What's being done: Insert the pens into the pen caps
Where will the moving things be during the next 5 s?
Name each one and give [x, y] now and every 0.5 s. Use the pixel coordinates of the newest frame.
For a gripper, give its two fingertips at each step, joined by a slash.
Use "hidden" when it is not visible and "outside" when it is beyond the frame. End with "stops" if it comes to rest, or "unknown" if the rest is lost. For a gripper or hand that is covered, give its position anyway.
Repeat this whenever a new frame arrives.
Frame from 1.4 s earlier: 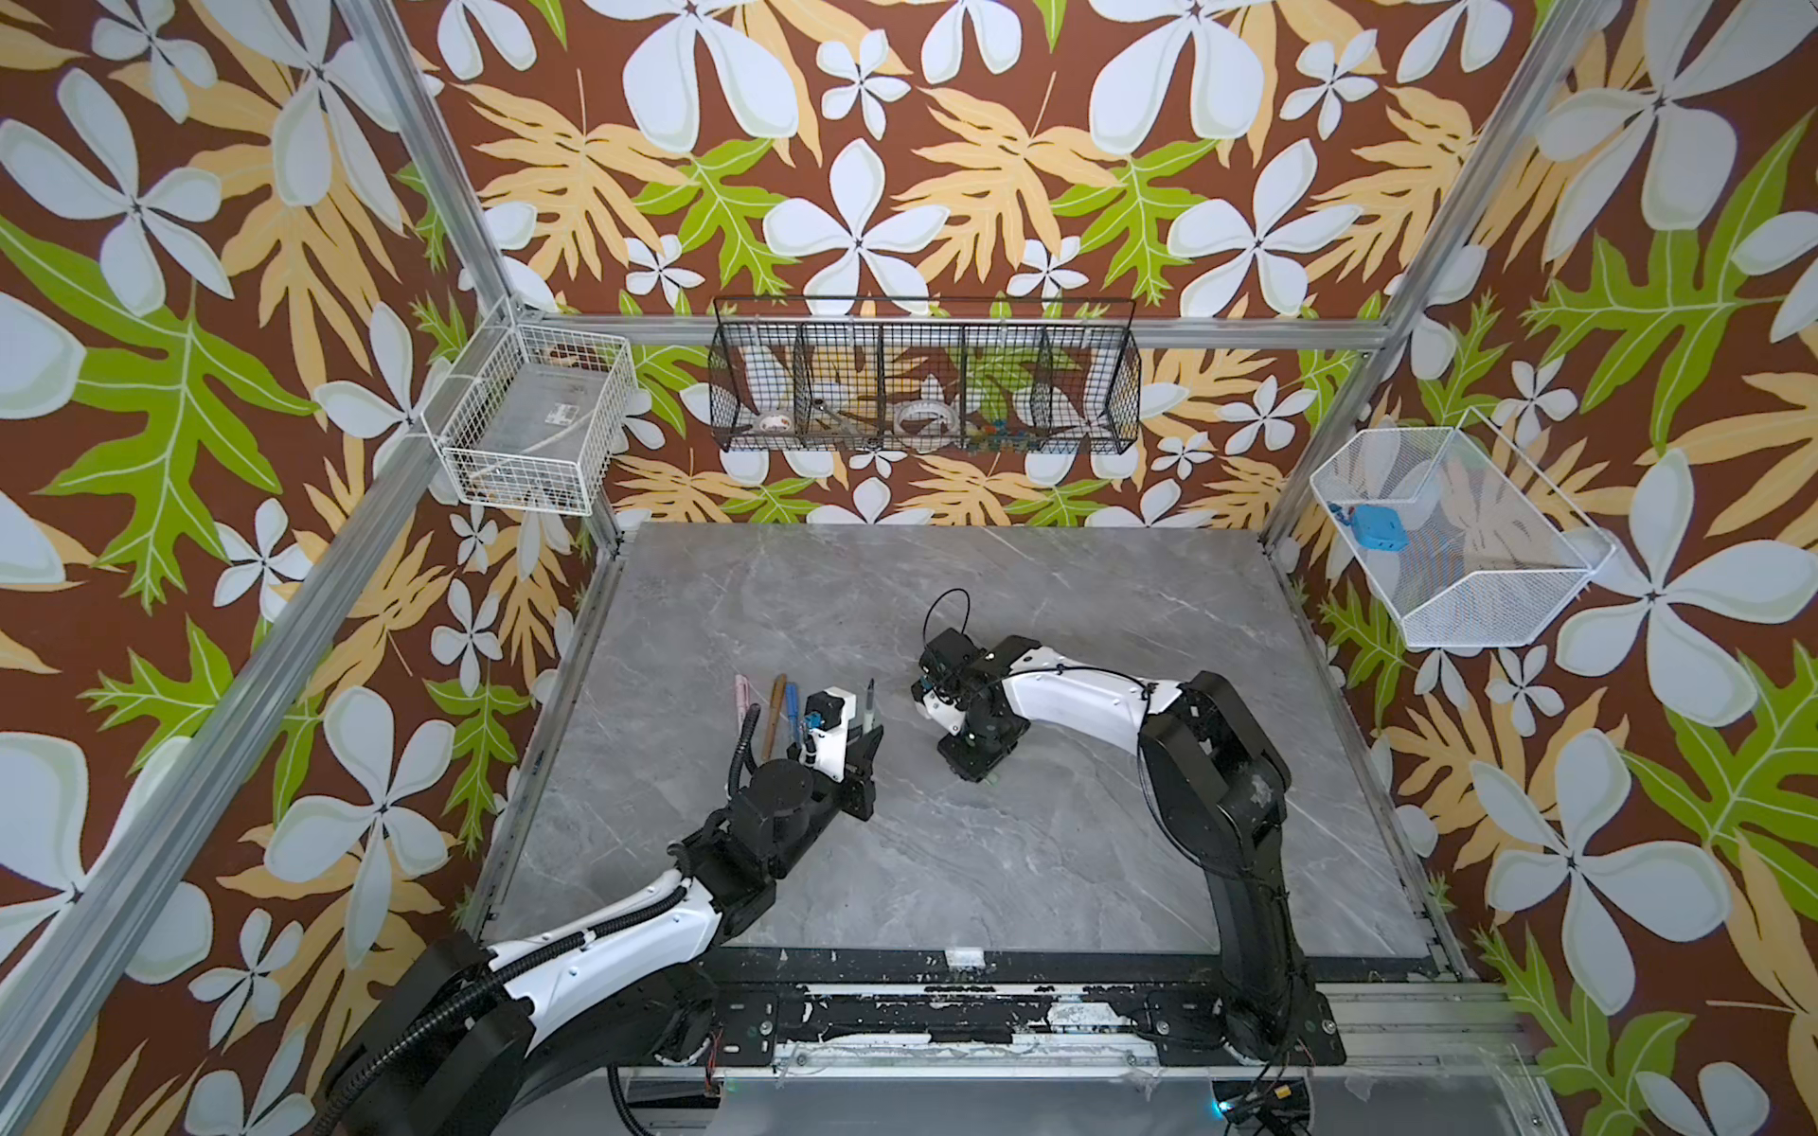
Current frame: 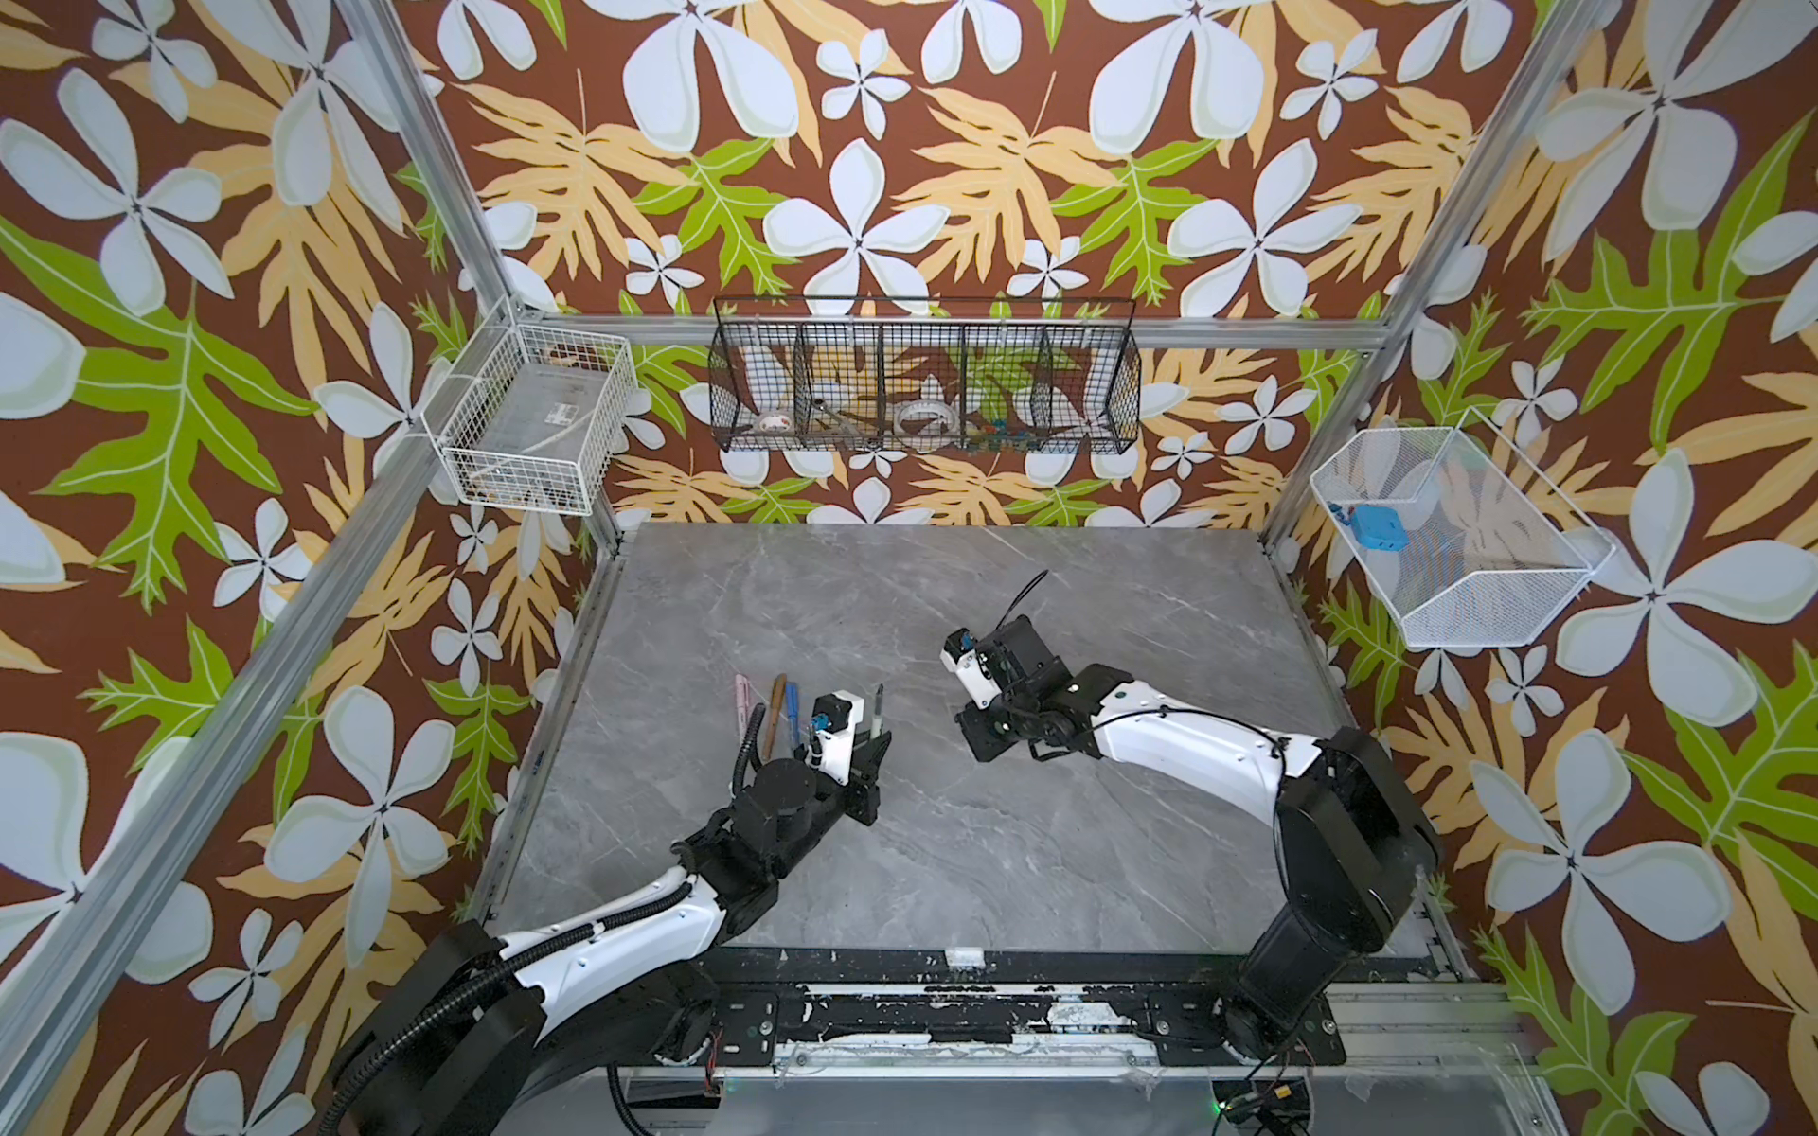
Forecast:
light green pen cap: [966, 707] [966, 679] [934, 664] [898, 662] [889, 666] [886, 672] stops
robot's right gripper: [965, 725]/[967, 723] [964, 684]/[967, 682] [931, 654]/[933, 651] [896, 655]/[898, 652] [889, 660]/[890, 657] [888, 666]/[889, 663] [884, 673]/[886, 671] [871, 701]/[881, 684] [877, 697]/[891, 670] [872, 696]/[876, 685] [871, 684]/[871, 682]

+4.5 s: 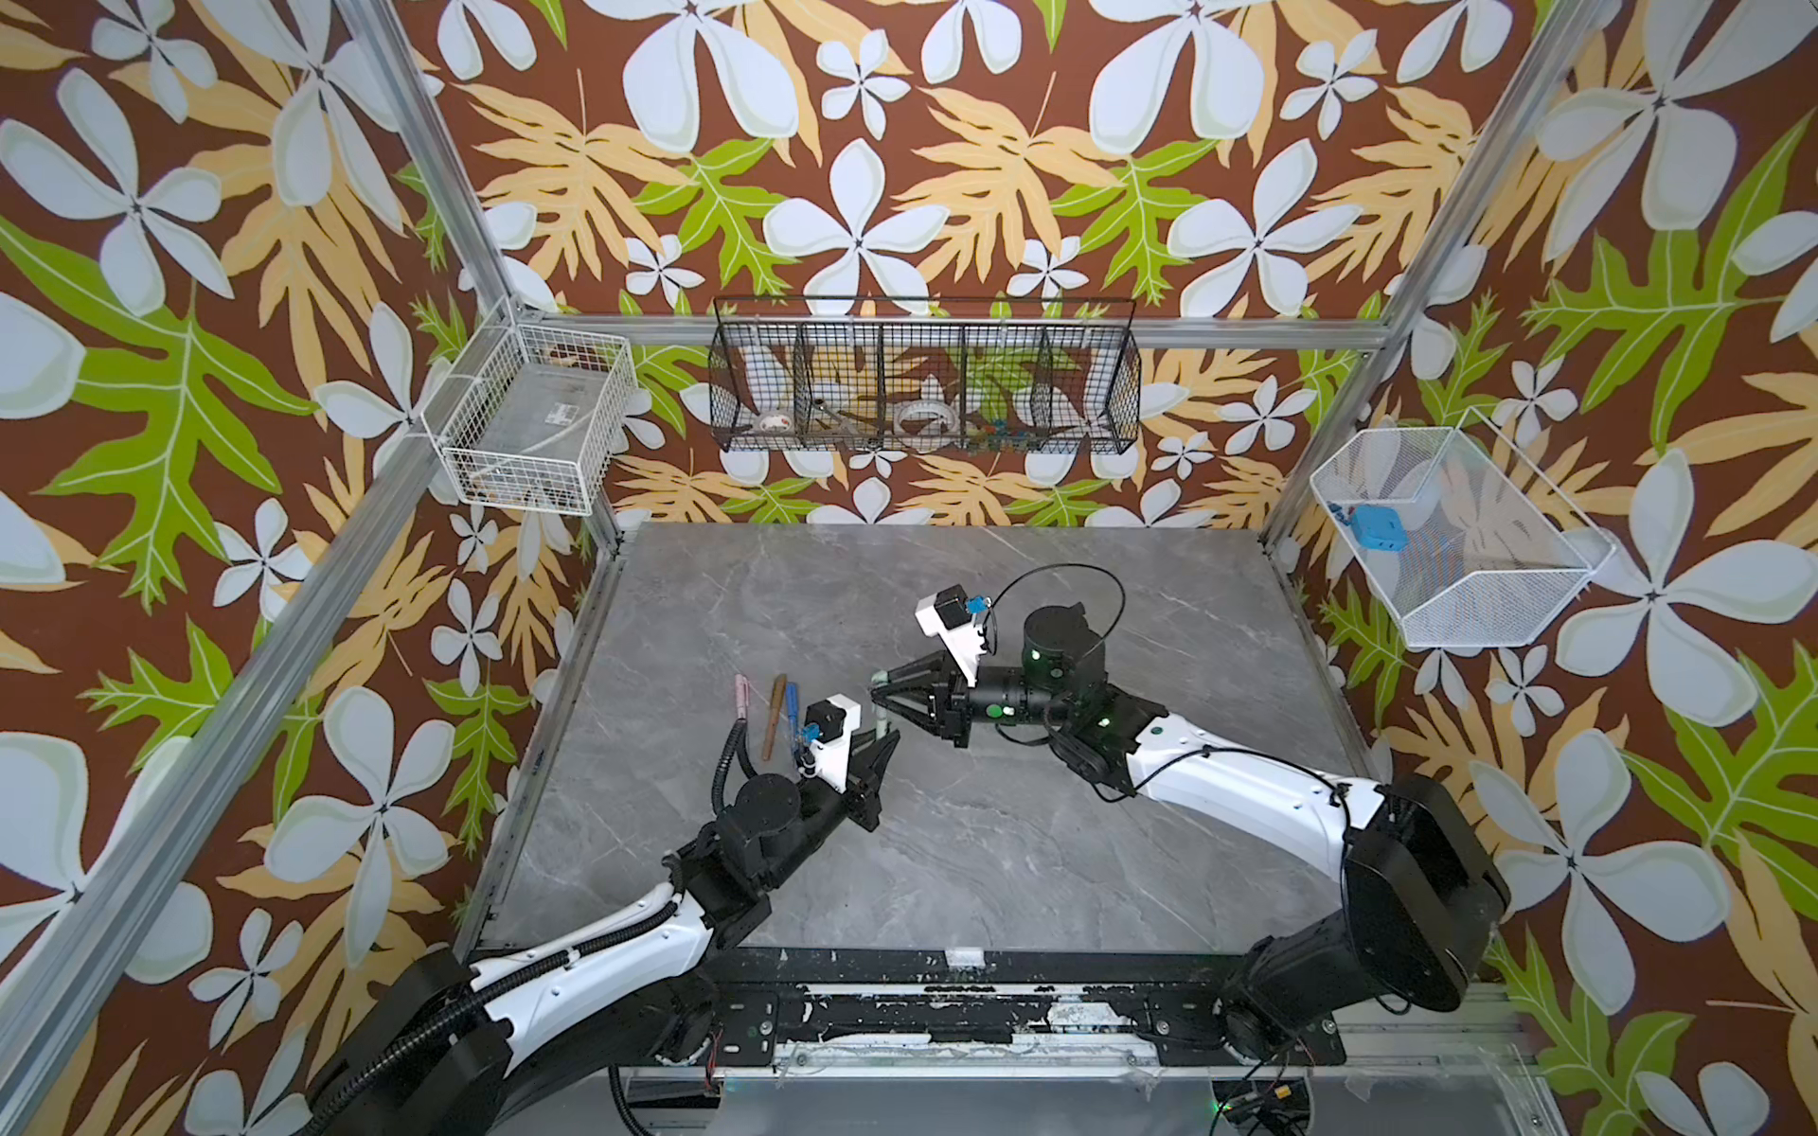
light green pen: [881, 721] [879, 708] [885, 675] [889, 672] [889, 679] [894, 686] [909, 689] [900, 683] [866, 679] hidden hidden
light green pen cap: [878, 696] [876, 682] [882, 649] [886, 646] [884, 653] [889, 660] [907, 663] [901, 658] [869, 653] hidden hidden
robot's left gripper: [888, 729]/[896, 734] [885, 718]/[894, 723] [889, 670]/[898, 675] [893, 667]/[902, 672] [870, 610]/[879, 615] [909, 701]/[916, 706] [920, 699]/[928, 705] [920, 674]/[927, 678] [870, 705]/[879, 706] [861, 729]/[880, 730] [815, 699]/[874, 700]
robot's right gripper: [872, 696]/[876, 685] [871, 684]/[871, 682] [875, 654]/[876, 652] [882, 654]/[883, 652] [919, 694]/[922, 688] [908, 670]/[919, 641] [898, 665]/[899, 661] [913, 668]/[919, 654] [1028, 638]/[1060, 630] [1093, 666]/[1130, 668] [1123, 666]/[1171, 671]

